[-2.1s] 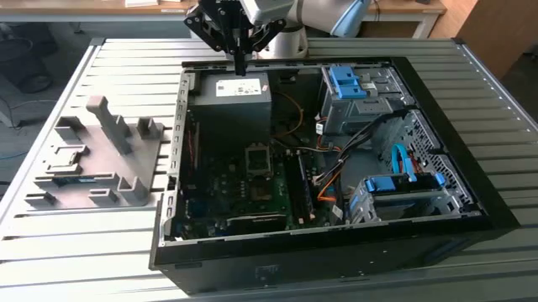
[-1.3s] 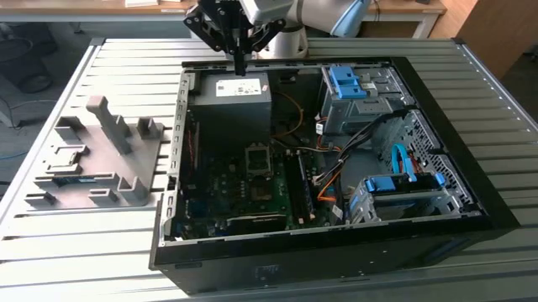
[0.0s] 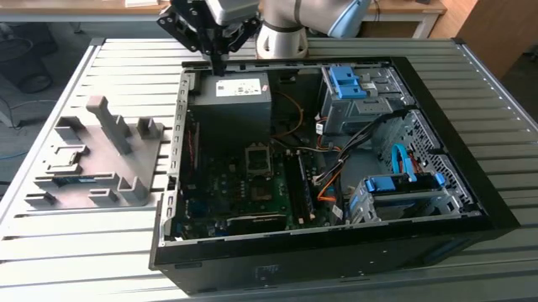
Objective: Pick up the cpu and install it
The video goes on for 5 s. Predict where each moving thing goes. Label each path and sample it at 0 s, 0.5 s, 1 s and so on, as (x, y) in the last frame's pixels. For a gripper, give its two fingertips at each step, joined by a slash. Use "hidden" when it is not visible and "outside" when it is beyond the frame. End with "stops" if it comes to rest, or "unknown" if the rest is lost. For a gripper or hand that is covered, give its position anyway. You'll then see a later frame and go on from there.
gripper: (222, 75)/(222, 75) (209, 76)/(209, 76) (195, 77)/(195, 77) (183, 77)/(183, 77) (172, 78)/(171, 78) (162, 79)/(162, 79) (152, 80)/(152, 80) (141, 81)/(141, 81) (134, 82)/(134, 82) (128, 82)/(128, 82) (117, 83)/(117, 83)

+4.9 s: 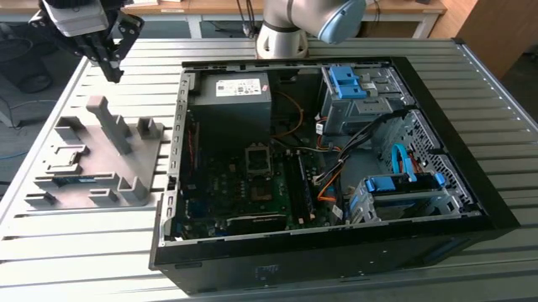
gripper: (119, 83)/(119, 83) (112, 84)/(112, 84) (102, 84)/(102, 84) (91, 83)/(91, 83) (88, 83)/(88, 83) (86, 84)/(85, 84) (80, 85)/(80, 85) (74, 88)/(74, 88) (71, 92)/(71, 92) (66, 97)/(65, 97) (60, 102)/(60, 102)

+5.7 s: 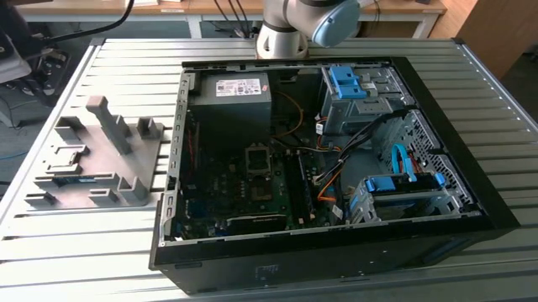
gripper: (56, 108)/(56, 108) (54, 112)/(54, 112) (51, 116)/(51, 116) (51, 120)/(51, 120) (52, 124)/(51, 124) (52, 128)/(52, 128) (53, 131)/(53, 131) (55, 134)/(55, 134) (57, 138)/(57, 138) (59, 141)/(59, 141) (61, 144)/(60, 144)

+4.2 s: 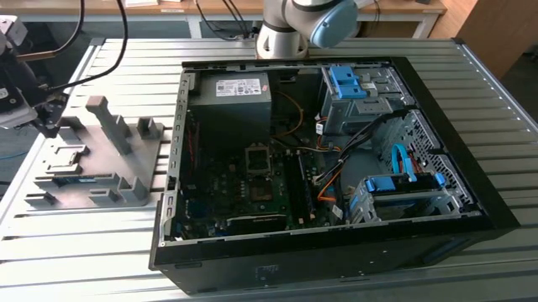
gripper: (58, 139)/(58, 139) (60, 142)/(60, 142) (61, 145)/(61, 145) (63, 148)/(63, 148) (63, 149)/(63, 149) (63, 150)/(63, 150) (63, 150)/(63, 150) (64, 151)/(64, 151) (64, 154)/(64, 154) stops

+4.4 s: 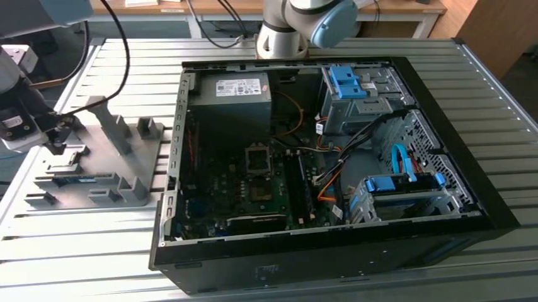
gripper: (65, 155)/(65, 155) (66, 157)/(66, 157) (66, 157)/(66, 157) (67, 158)/(66, 158) (67, 158)/(66, 158) (73, 158)/(60, 158) (78, 157)/(54, 158) (78, 157)/(55, 159) (80, 159)/(56, 161) stops

